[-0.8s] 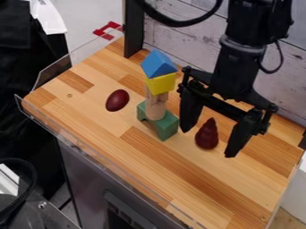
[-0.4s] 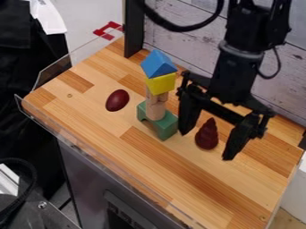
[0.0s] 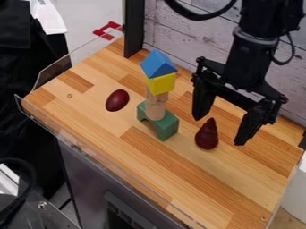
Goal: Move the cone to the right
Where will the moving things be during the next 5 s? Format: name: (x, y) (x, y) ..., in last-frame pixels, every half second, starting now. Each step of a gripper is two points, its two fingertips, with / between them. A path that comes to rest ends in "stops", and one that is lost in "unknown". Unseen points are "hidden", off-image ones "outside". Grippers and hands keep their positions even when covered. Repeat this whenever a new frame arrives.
dark red cone: (207, 135) (207, 135) (207, 135) (207, 135) (207, 135) (208, 131) (235, 124) (250, 134) (250, 143) (247, 142) (247, 142)
black robot gripper: (197, 119)/(239, 144) (195, 112)/(234, 135) (194, 110)/(230, 130) (194, 115)/(227, 132) (199, 121)/(219, 131) (204, 118)/(215, 123) (231, 111)/(241, 117) (247, 120)/(257, 126) (248, 129)/(257, 135) (232, 126)/(258, 141) (215, 107)/(252, 129)

